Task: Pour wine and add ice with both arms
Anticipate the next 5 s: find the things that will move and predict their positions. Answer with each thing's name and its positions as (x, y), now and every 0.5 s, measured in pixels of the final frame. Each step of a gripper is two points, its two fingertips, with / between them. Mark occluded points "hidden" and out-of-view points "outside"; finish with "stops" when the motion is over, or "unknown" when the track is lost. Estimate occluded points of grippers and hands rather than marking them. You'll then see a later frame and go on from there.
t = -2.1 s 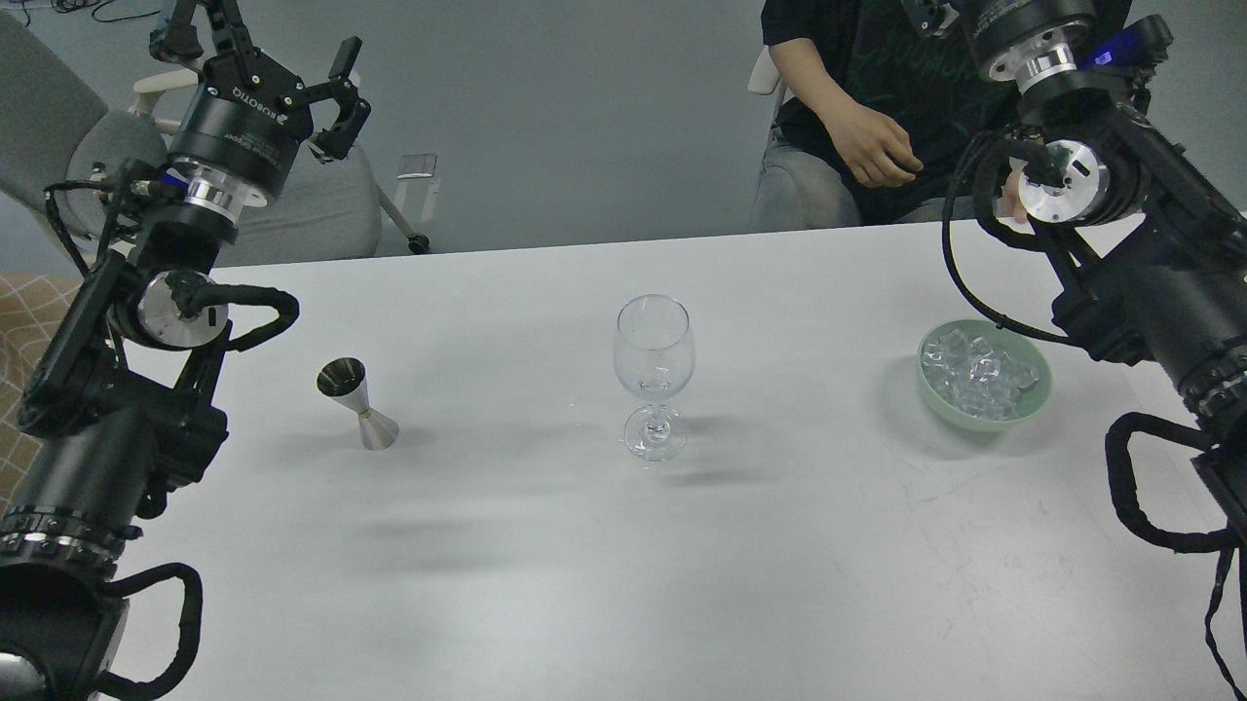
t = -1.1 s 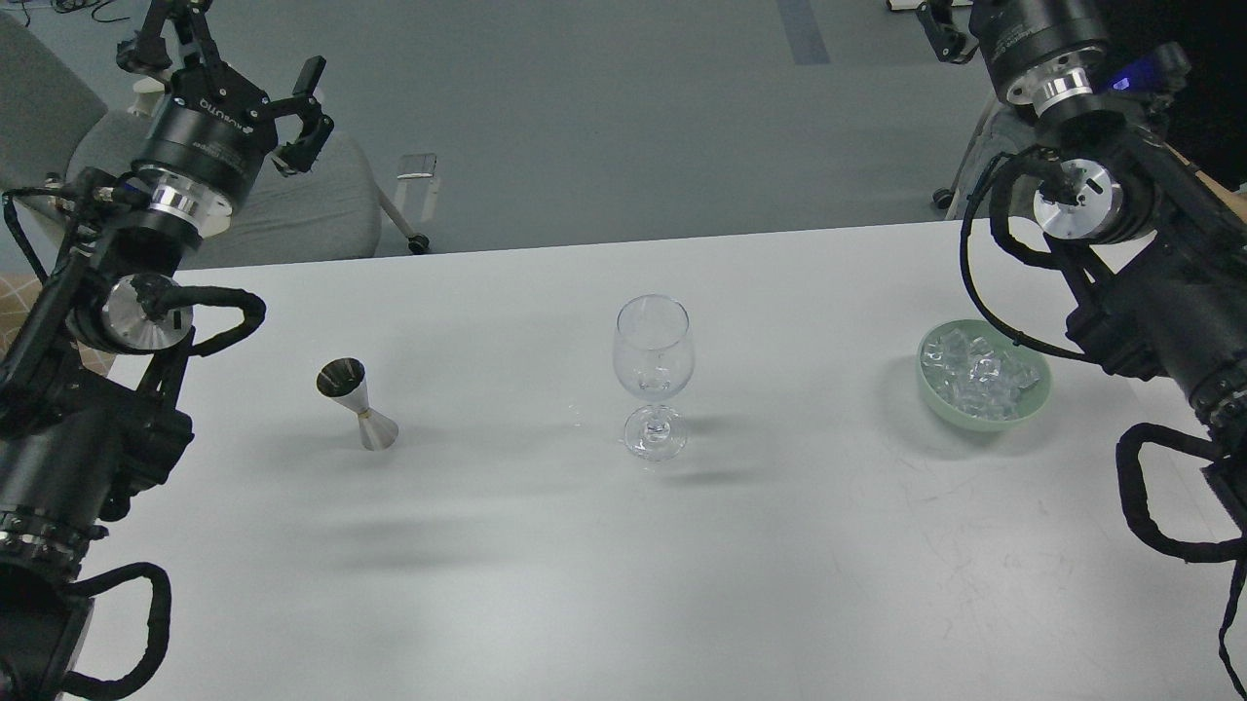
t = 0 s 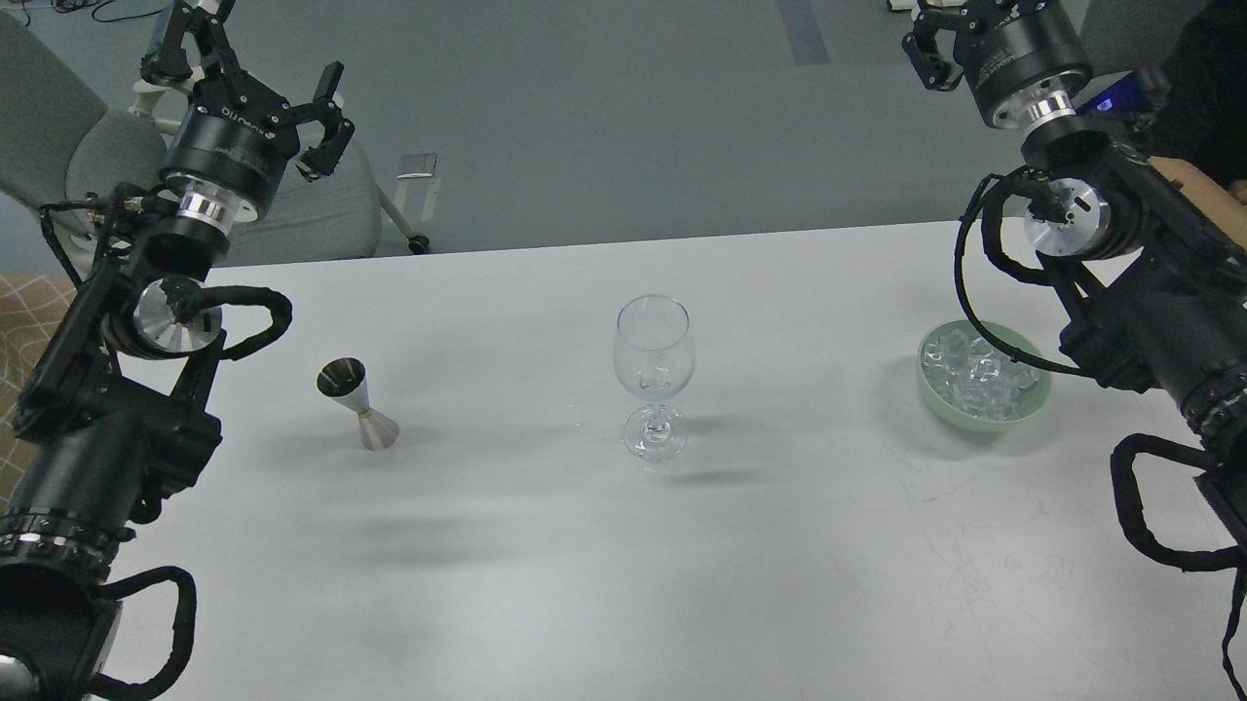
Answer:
robot's left gripper: outside/(330, 58) outside/(359, 64) outside/(357, 67) outside/(368, 71) (267, 0)/(360, 80) (202, 47)/(297, 121) (120, 250)/(227, 310) (251, 409)/(340, 448) (293, 422)/(375, 444) (305, 391)/(385, 406) (326, 375)/(368, 383)
robot's right gripper: outside outside outside outside outside outside outside/(891, 0) outside/(888, 7) stops

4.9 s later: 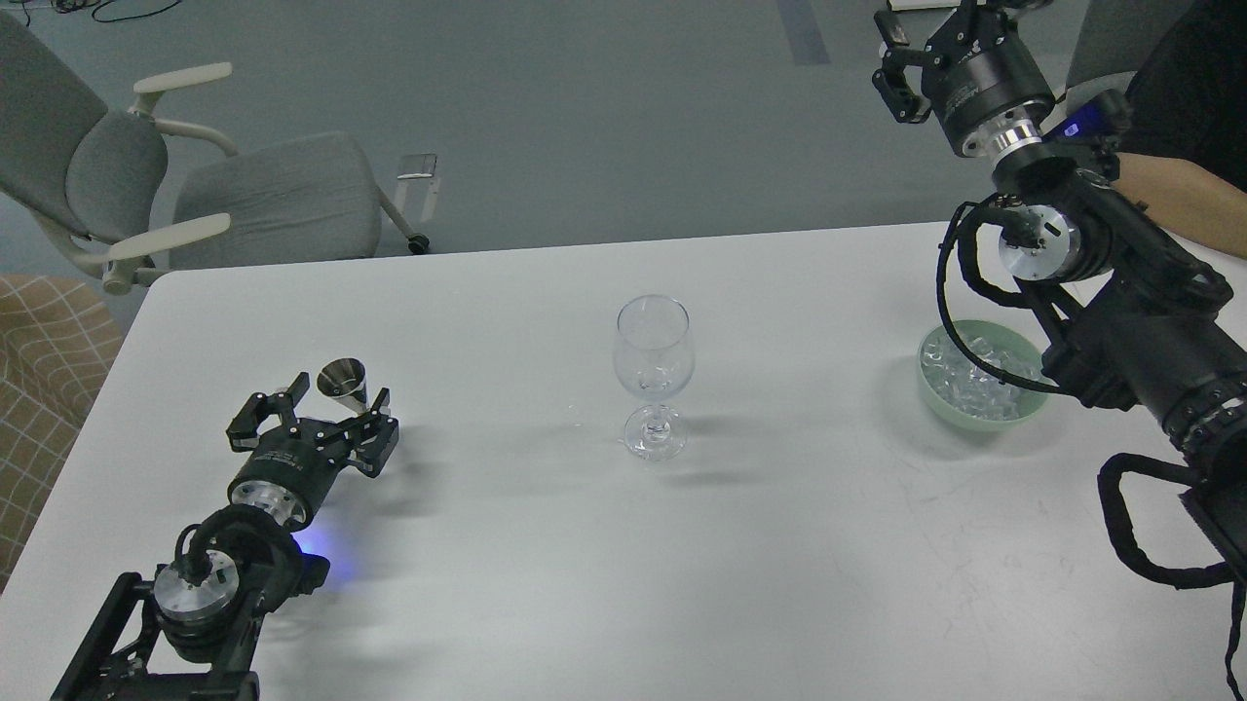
metal jigger: (359, 403) (345, 397) (336, 338) (321, 268) (437, 241) (517, 246) (576, 249) (593, 258) stops
robot's left gripper: (318, 376)/(373, 386) (334, 375)/(361, 380) (355, 365)/(355, 365) (326, 272)/(326, 272) (448, 221)/(448, 221) (545, 238)/(545, 238) (598, 243)/(598, 243) (609, 249)/(609, 249) (605, 258)/(605, 258) (599, 243)/(599, 243) (595, 239)/(595, 239)

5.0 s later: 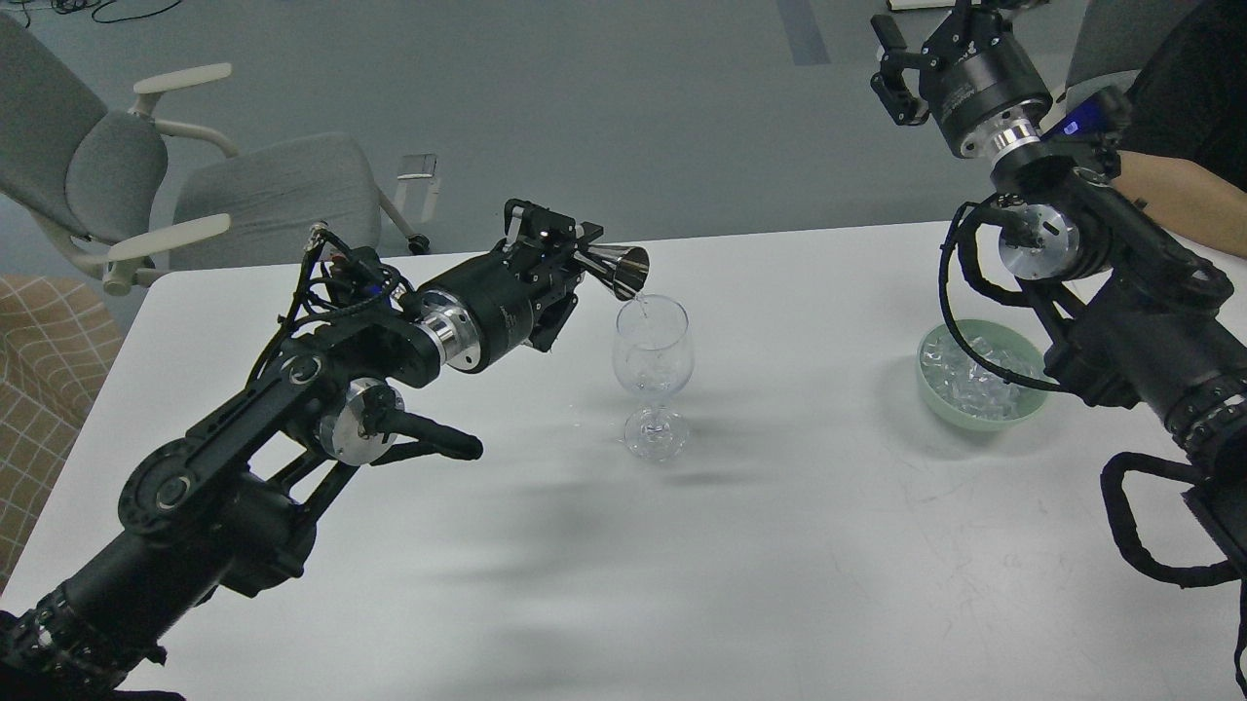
metal jigger: (598, 263) (586, 263) (568, 265) (468, 191) (360, 305) (328, 375) (312, 408) (302, 411) stops
robot's left gripper: (594, 236)/(594, 236) (580, 230)/(580, 230) (564, 232)/(564, 232) (514, 159)/(514, 159) (366, 296)/(368, 298) (330, 365)/(348, 376) (301, 379)/(337, 397) (278, 387)/(352, 423) (264, 409)/(338, 447) (95, 449)/(185, 481) outside/(14, 251)

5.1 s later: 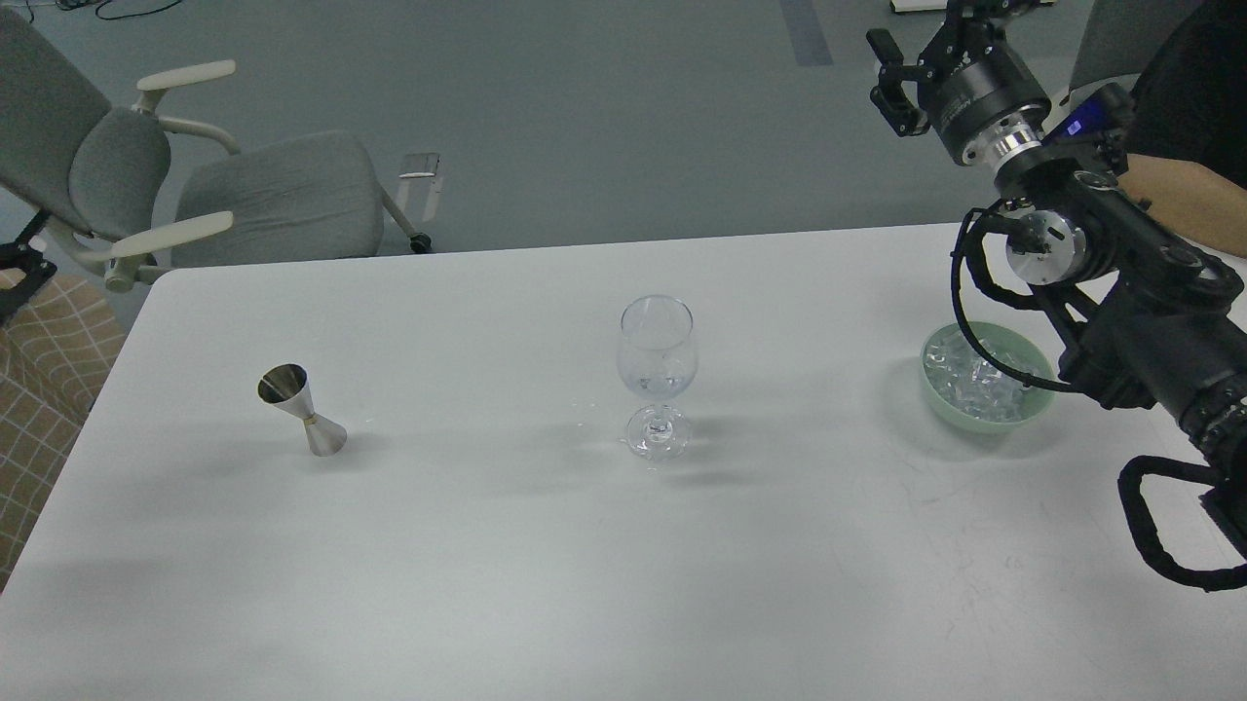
clear ice cube: (980, 374) (980, 374) (980, 374) (980, 374) (980, 374) (980, 374) (980, 373) (981, 369) (988, 364) (984, 328) (923, 276)
robot's left gripper: outside/(37, 196) outside/(226, 87) (219, 24)/(295, 110) (249, 30)/(322, 116) stops
robot's right gripper: outside/(877, 31) outside/(929, 44) (1040, 129)/(1088, 154) (1016, 329)/(1084, 293) (973, 374)/(1019, 344) (958, 383)/(1001, 354) (959, 388)/(991, 365) (961, 378)/(980, 364) (975, 368)/(985, 360) (989, 344)/(989, 344) (910, 254)/(910, 254)

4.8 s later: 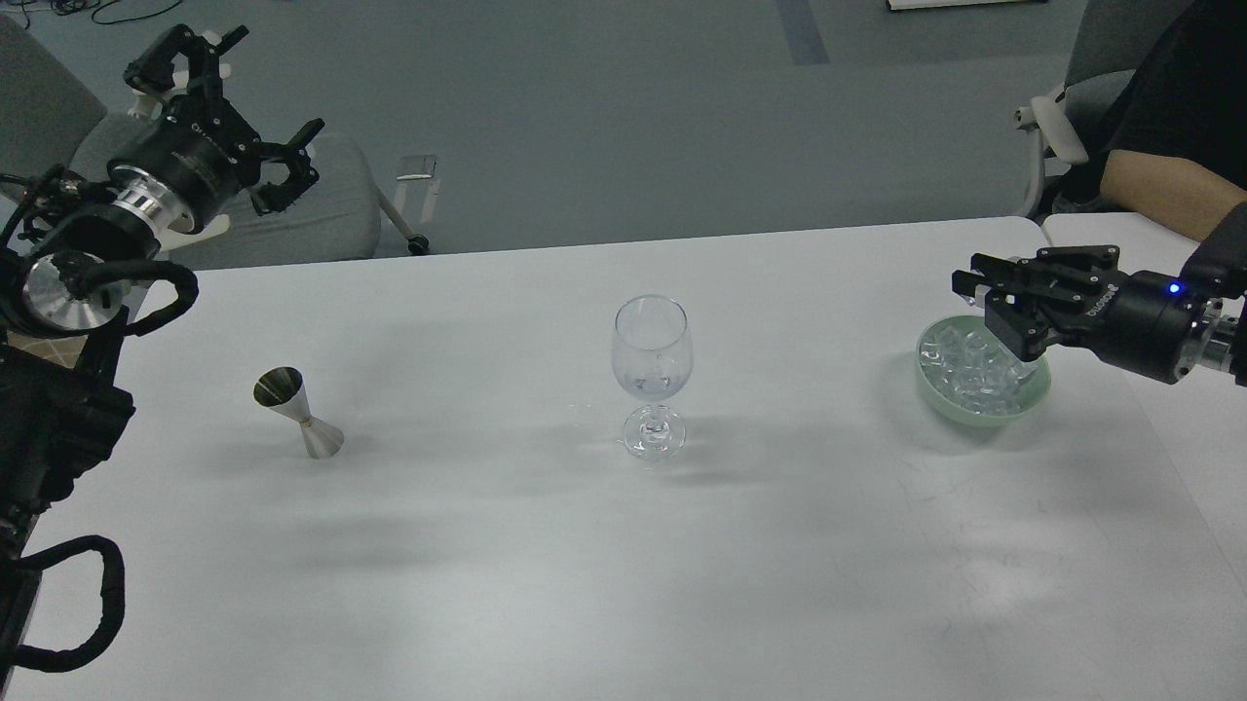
clear ice cube: (974, 290) (810, 244) (704, 259) (666, 289) (629, 317) (625, 318) (620, 319) (610, 312) (616, 312) (627, 323) (636, 337)
robot's right gripper: (958, 278)/(958, 278) (790, 226)/(790, 226) (642, 249)/(642, 249) (630, 292)/(630, 292) (616, 314)/(617, 312) (609, 326)/(618, 309) (595, 338)/(616, 299) (590, 343)/(629, 279) (592, 330)/(618, 290) (615, 320)/(615, 320) (613, 330)/(630, 304)

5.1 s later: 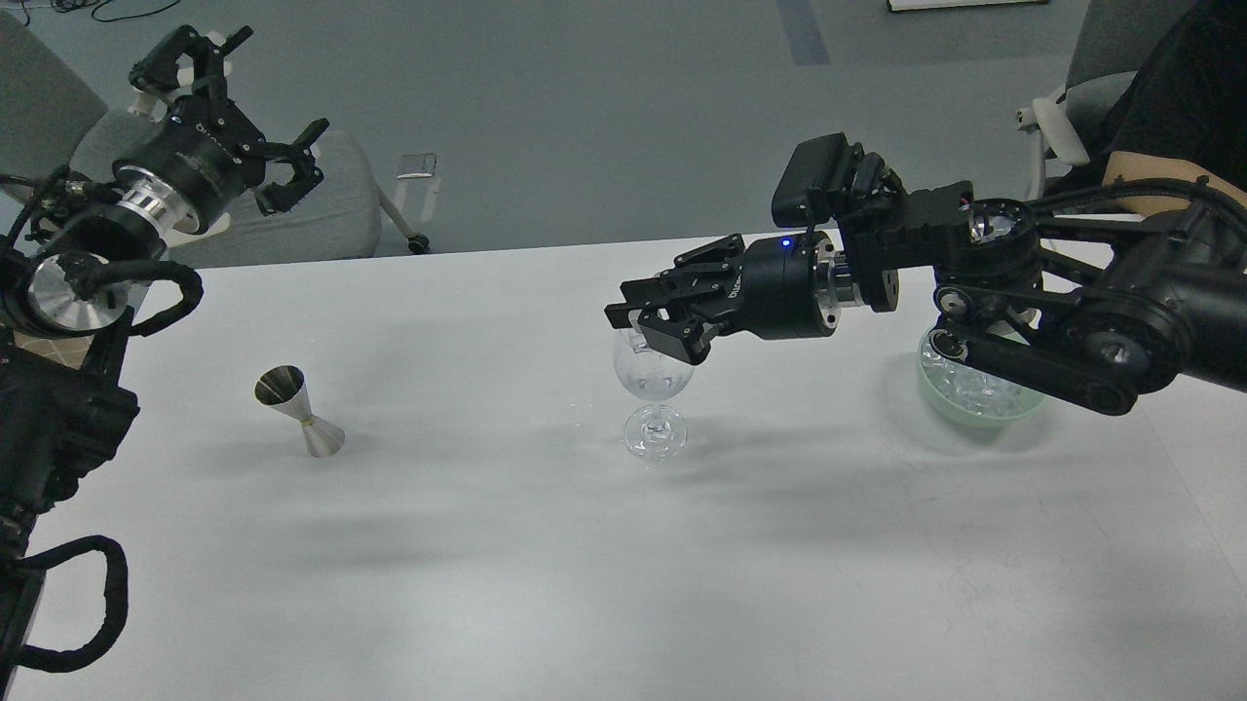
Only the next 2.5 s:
clear ice cube: (637, 339) (655, 378) stops
robot's left gripper: (243, 29)/(317, 115) (242, 29)/(316, 115) (230, 10)/(307, 97) (233, 13)/(309, 98) outside/(359, 75) unknown
robot's right gripper: (612, 333)/(634, 299) (609, 330)/(650, 269) (645, 38)/(705, 24) outside outside unknown

